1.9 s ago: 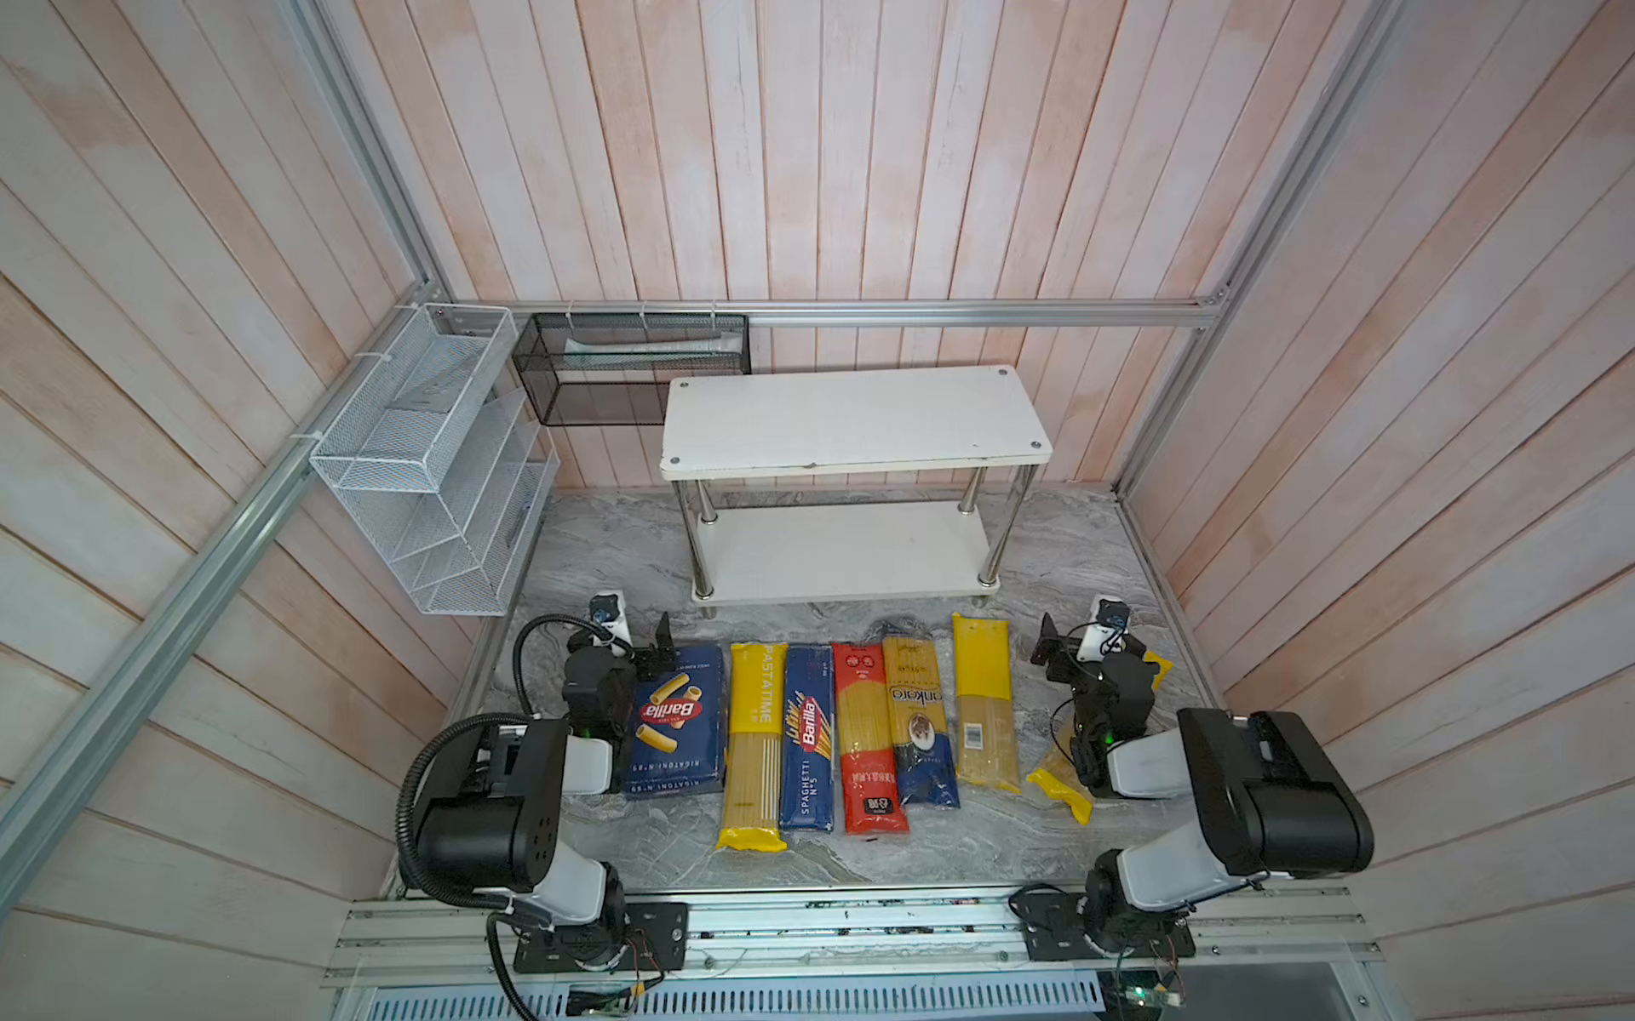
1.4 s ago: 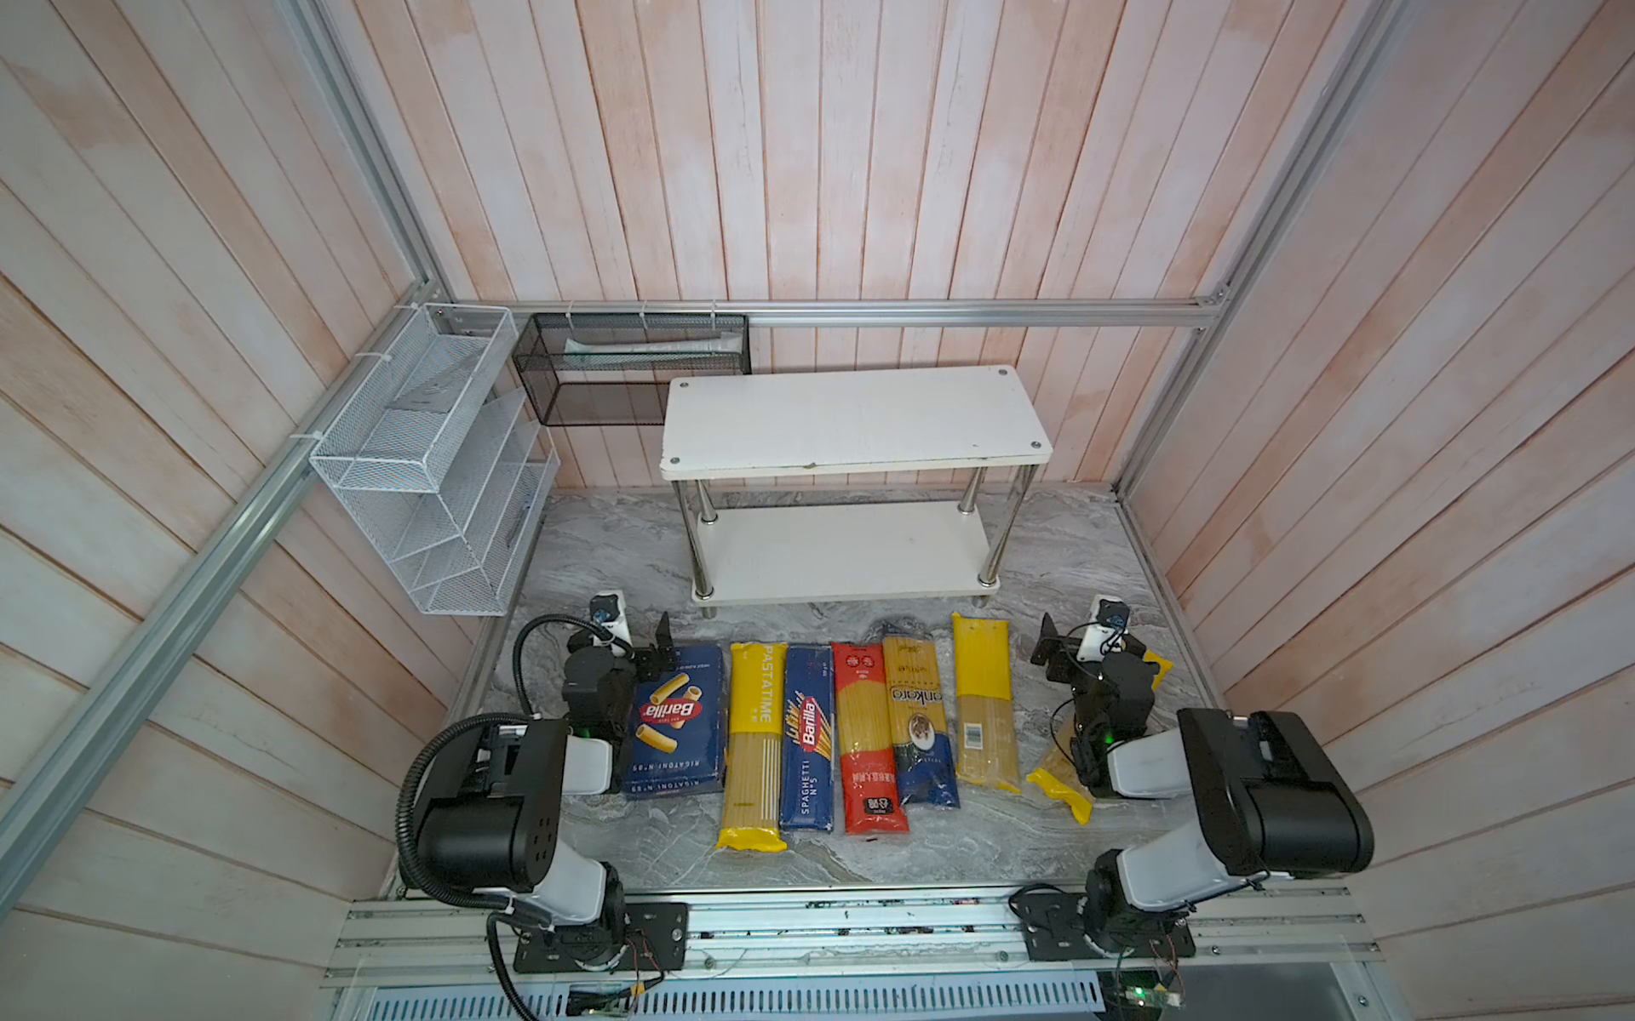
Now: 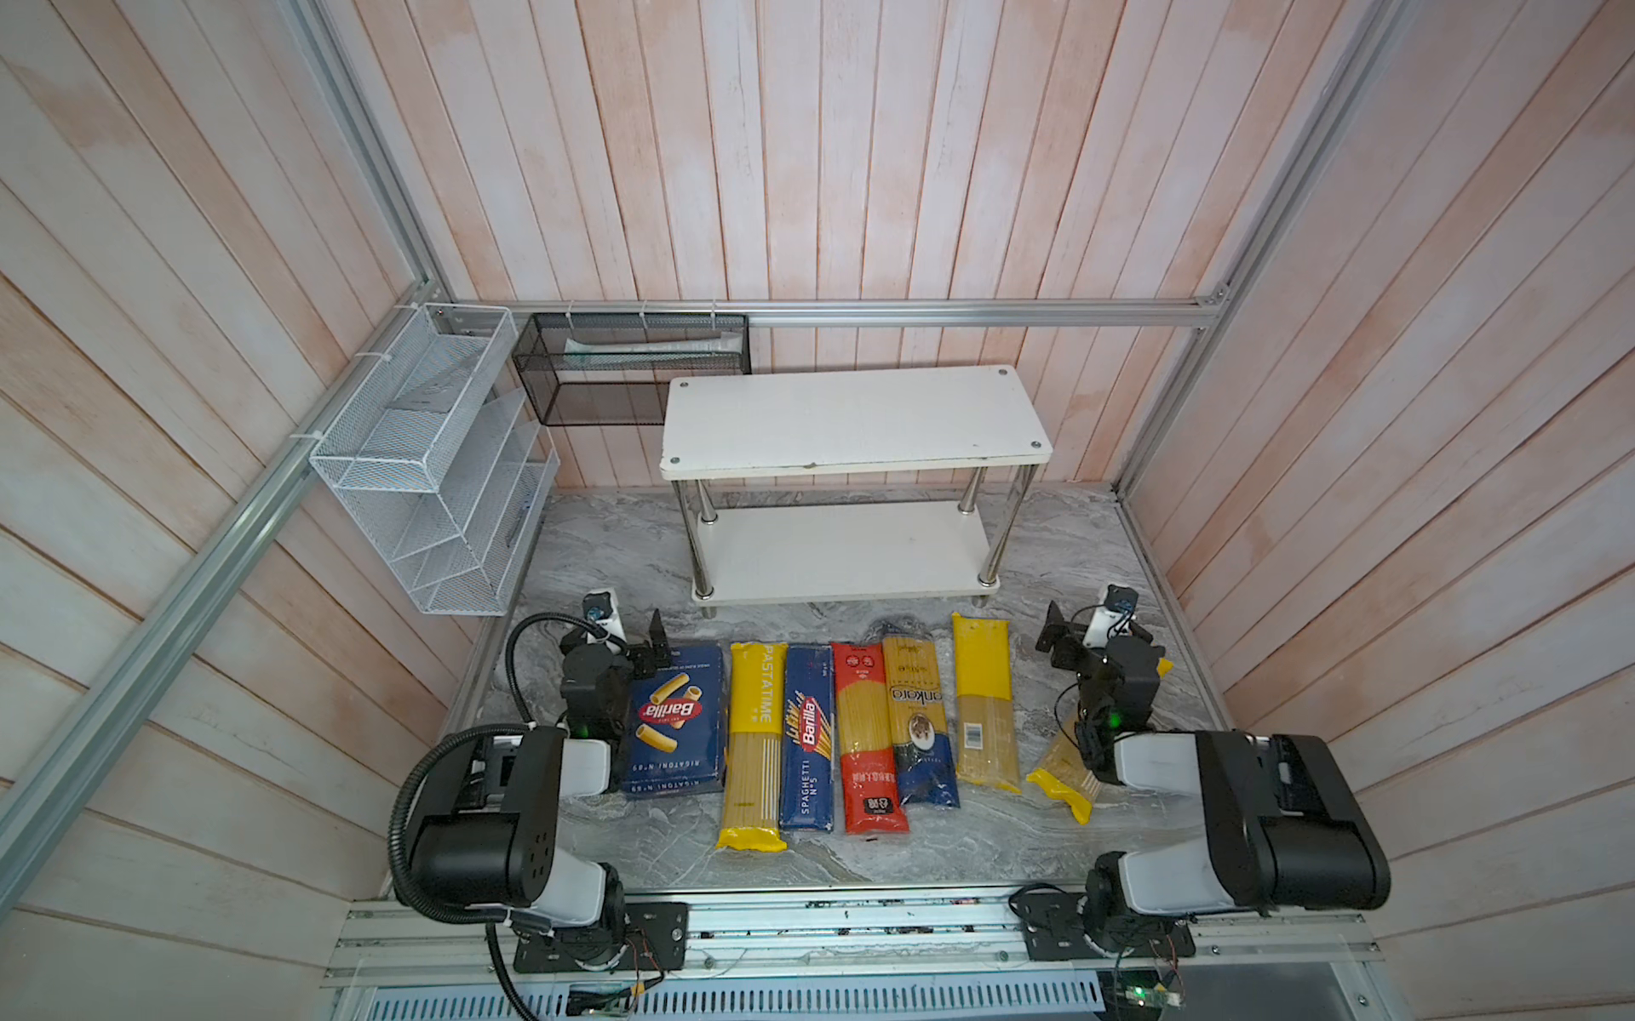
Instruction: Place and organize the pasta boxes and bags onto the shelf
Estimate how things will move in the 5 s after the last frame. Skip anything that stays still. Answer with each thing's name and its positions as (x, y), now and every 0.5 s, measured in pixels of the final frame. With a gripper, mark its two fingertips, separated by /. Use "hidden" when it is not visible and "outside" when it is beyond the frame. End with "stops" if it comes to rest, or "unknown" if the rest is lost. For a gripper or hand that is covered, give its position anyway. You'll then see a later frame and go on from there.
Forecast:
robot's left gripper: (594, 619)/(656, 613) (650, 586)/(710, 594) (707, 638)/(761, 659) stops
robot's right gripper: (1053, 604)/(1116, 615) (1044, 579)/(1102, 591) (1024, 623)/(1078, 638) (967, 659)/(1023, 663) (965, 680)/(1021, 684) (959, 693)/(1014, 695) (958, 702)/(1014, 702) (955, 697)/(1011, 699) (961, 697)/(1004, 699) (970, 695)/(1002, 696) (975, 693)/(998, 694)

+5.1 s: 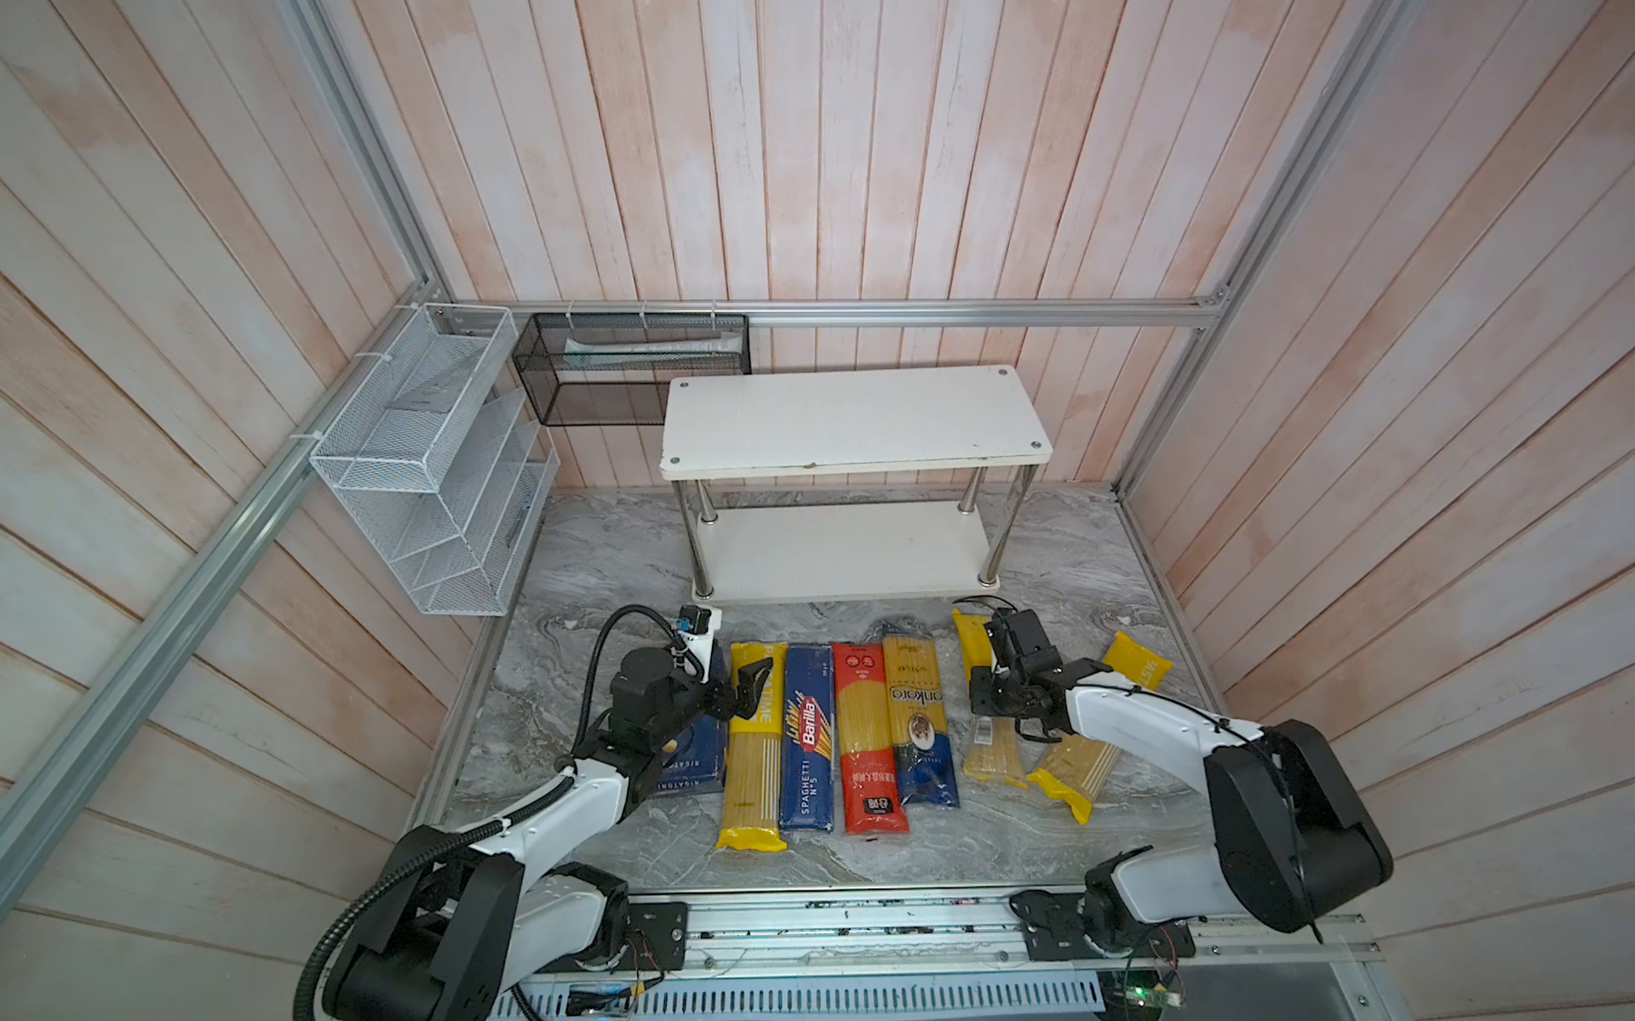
yellow spaghetti bag with label: (989, 697) (991, 682) (996, 663) (1009, 633) (1023, 592) (1026, 550) (1026, 487) (1040, 417) (1018, 399) (1011, 392) (999, 399)
robot's right gripper: (976, 691)/(997, 692) (980, 677)/(999, 678) (984, 657)/(1001, 657) (998, 626)/(1014, 625) (1011, 591)/(1028, 589) (1012, 543)/(1029, 542) (1009, 482)/(1027, 480) (1032, 409)/(1050, 407) (998, 402)/(1014, 400) (996, 389)/(1012, 388) (987, 384)/(1009, 383)

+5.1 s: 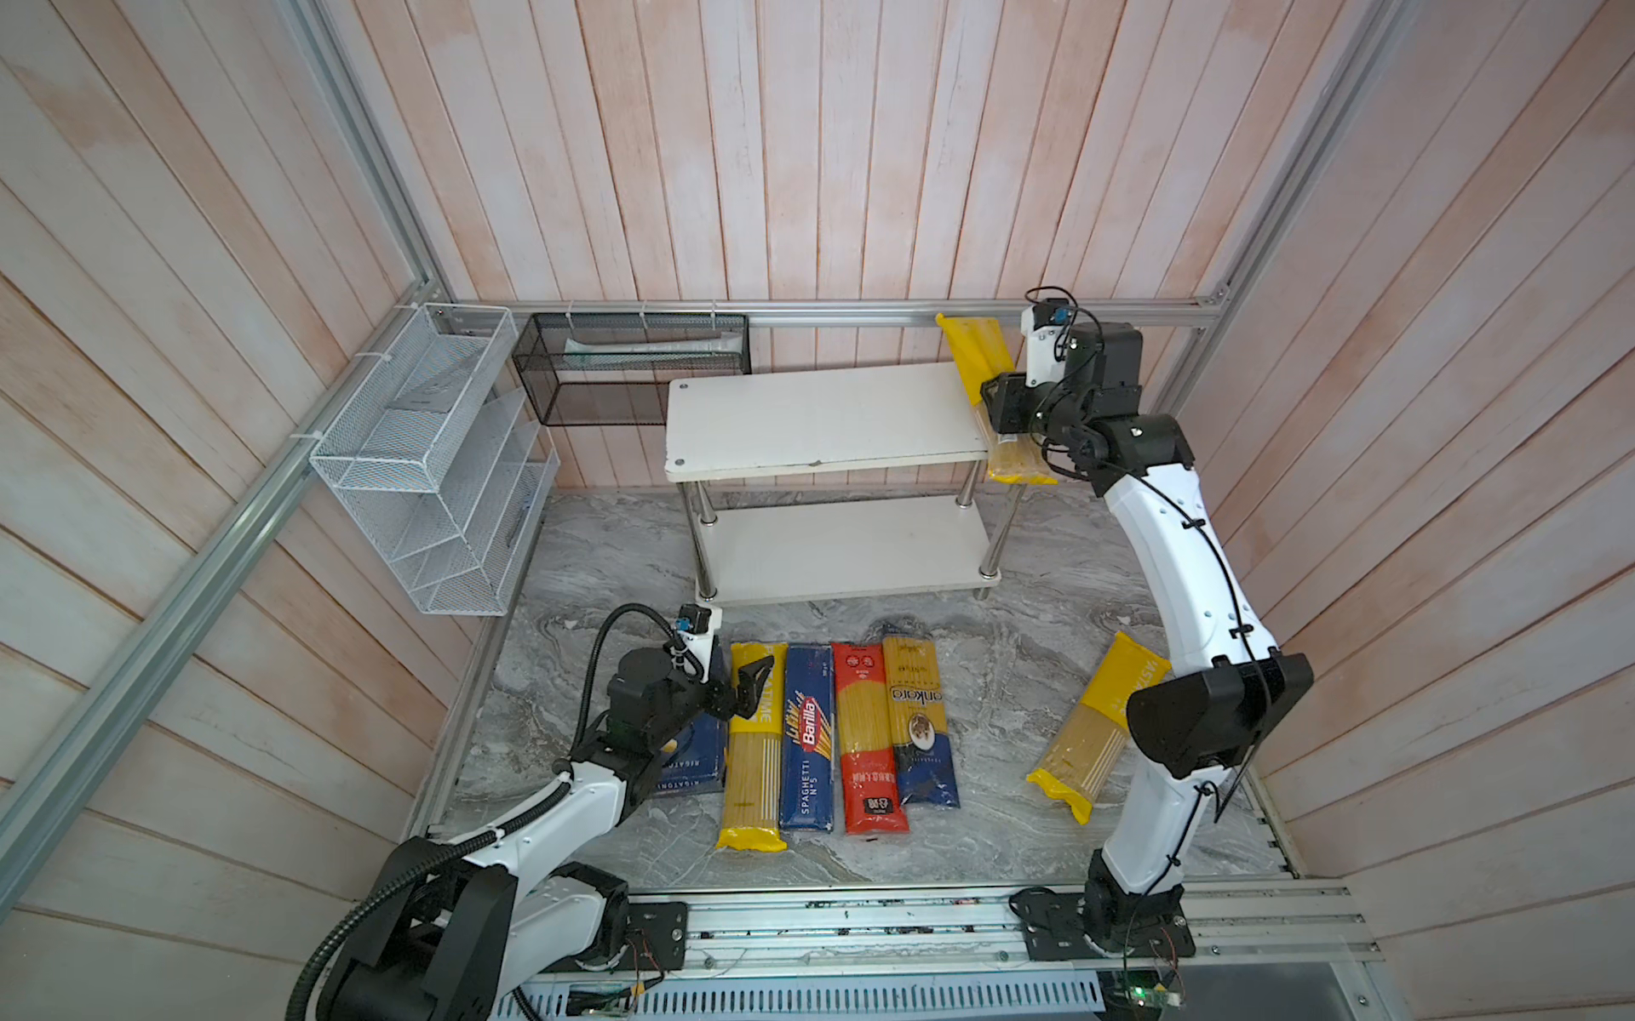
robot's right gripper: (982, 387)/(1006, 386) (986, 364)/(1017, 363) (1006, 399)/(1039, 397) (1017, 486)/(1048, 482) (1007, 567)/(1033, 561) (984, 610)/(1010, 608) (988, 628)/(1023, 631) (1002, 645)/(1049, 655) (1061, 664)/(1115, 698) (1085, 681)/(1135, 723) (1082, 680)/(1130, 718)

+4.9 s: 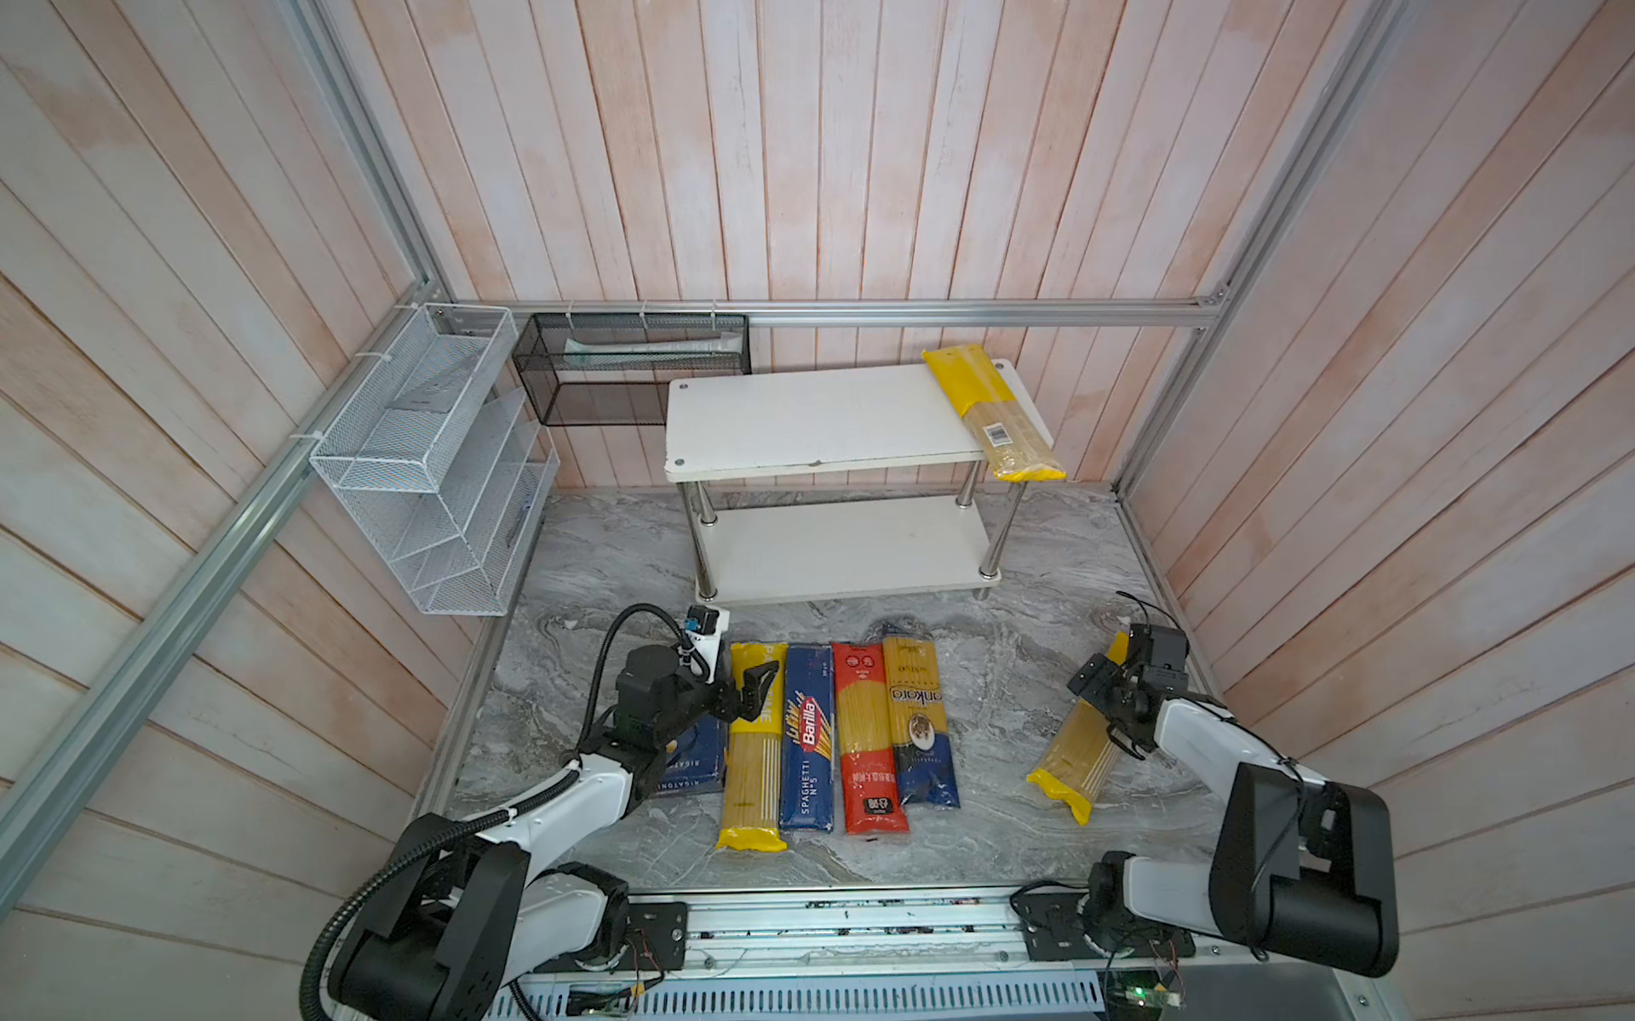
yellow spaghetti bag: (1099, 725) (1081, 715) (1042, 710) (1035, 710) (1035, 710) (1035, 710) (1034, 711) (1032, 714) (1030, 717) (1032, 705) (1034, 686)
robot's right gripper: (1084, 680)/(1132, 719) (1062, 668)/(1107, 701) (1013, 660)/(1057, 683) (995, 677)/(1049, 682) (995, 682)/(1050, 684) (989, 673)/(1043, 676) (996, 671)/(1037, 675) (1006, 672)/(1032, 675) (1011, 677)/(1028, 680) (1022, 660)/(1037, 663) (1031, 635)/(1045, 638)

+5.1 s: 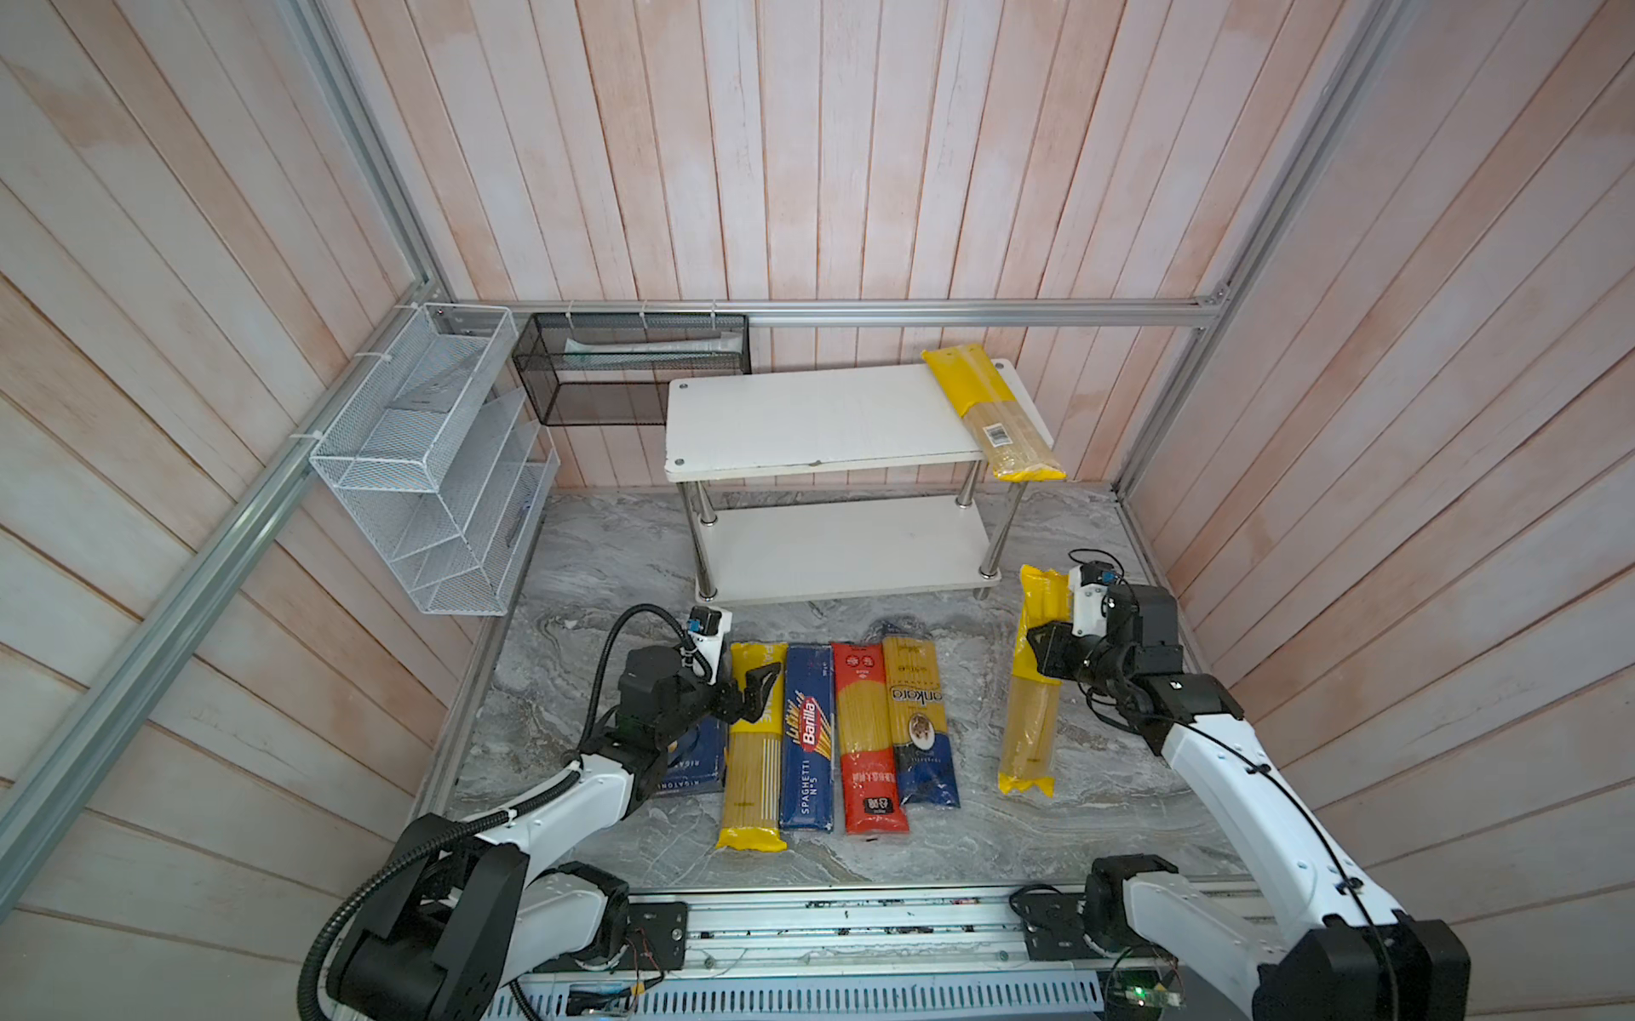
yellow spaghetti bag: (1035, 682) (1022, 689) (996, 671) (971, 617) (951, 539) (952, 435) (949, 416) (943, 395) stops
robot's right gripper: (1030, 634)/(1043, 636) (1010, 640)/(1023, 640) (980, 627)/(993, 625) (955, 567)/(969, 564) (928, 494)/(941, 490) (946, 380)/(960, 377) (935, 365)/(949, 363) (922, 343)/(936, 341) (926, 338)/(939, 338) (929, 336)/(942, 337) (918, 345)/(941, 348)

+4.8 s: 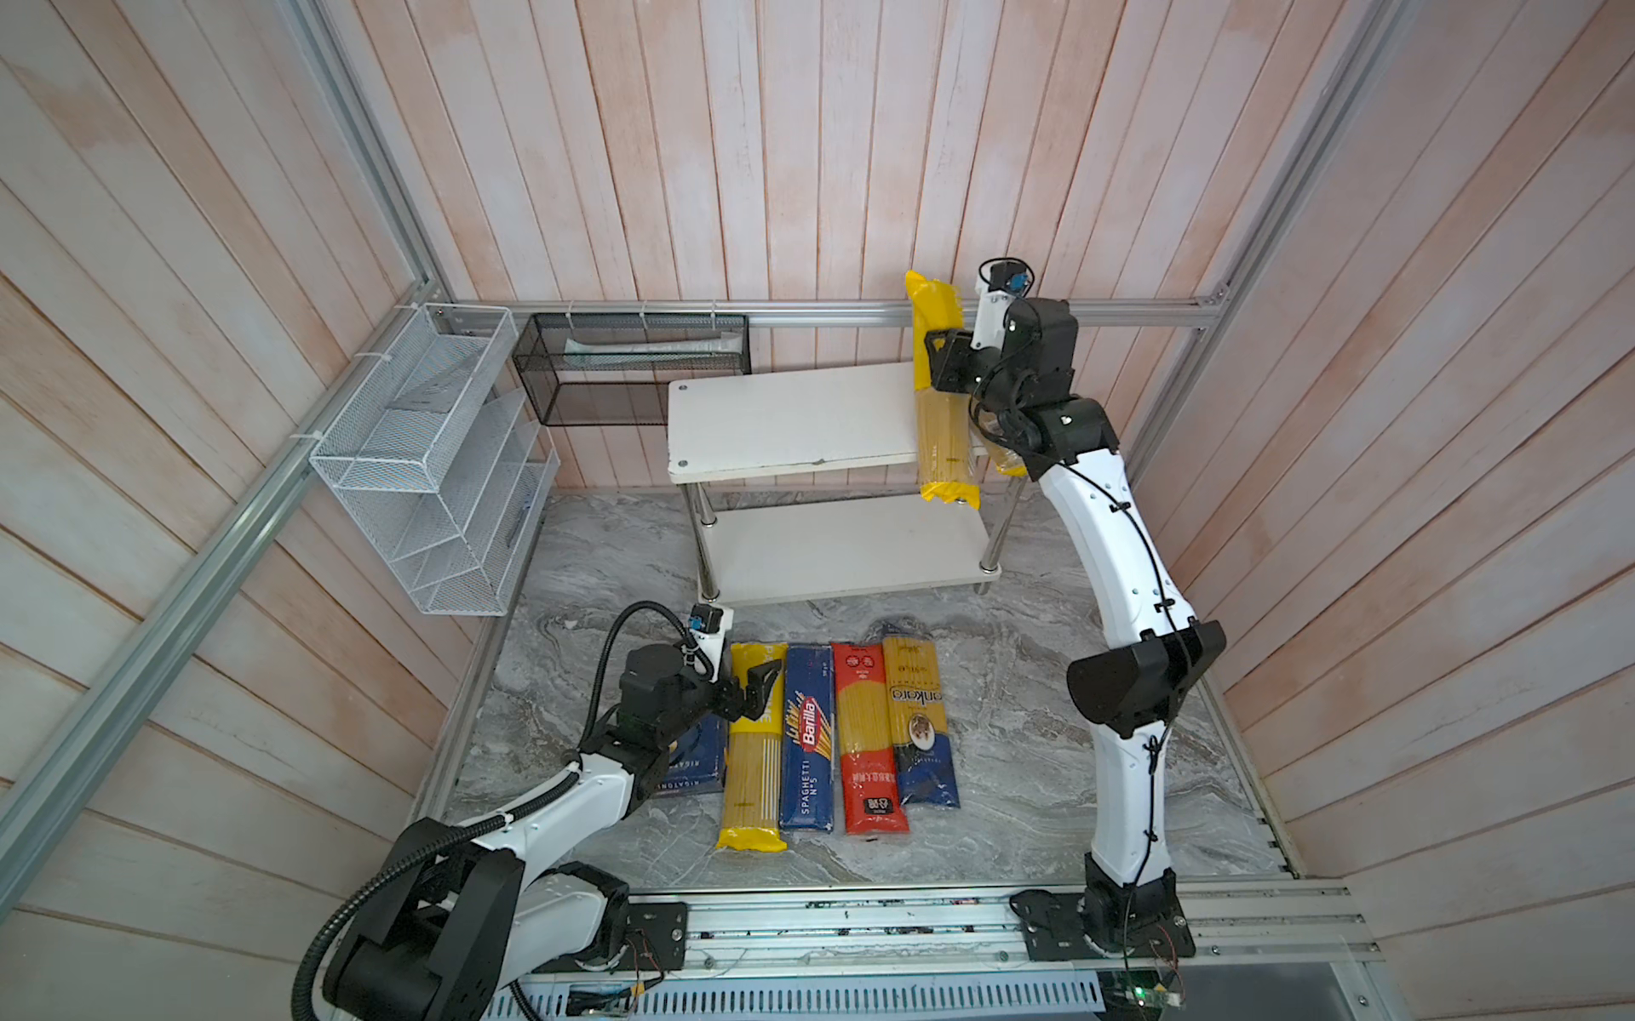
robot's right gripper: (926, 336)/(945, 338) (917, 337)/(942, 340) (917, 391)/(946, 383) (892, 528)/(912, 521) (906, 503)/(925, 497) (906, 495)/(926, 490) (908, 489)/(929, 484) (906, 543)/(930, 532) (896, 628)/(921, 615) (903, 668)/(931, 659) (911, 692)/(944, 686)

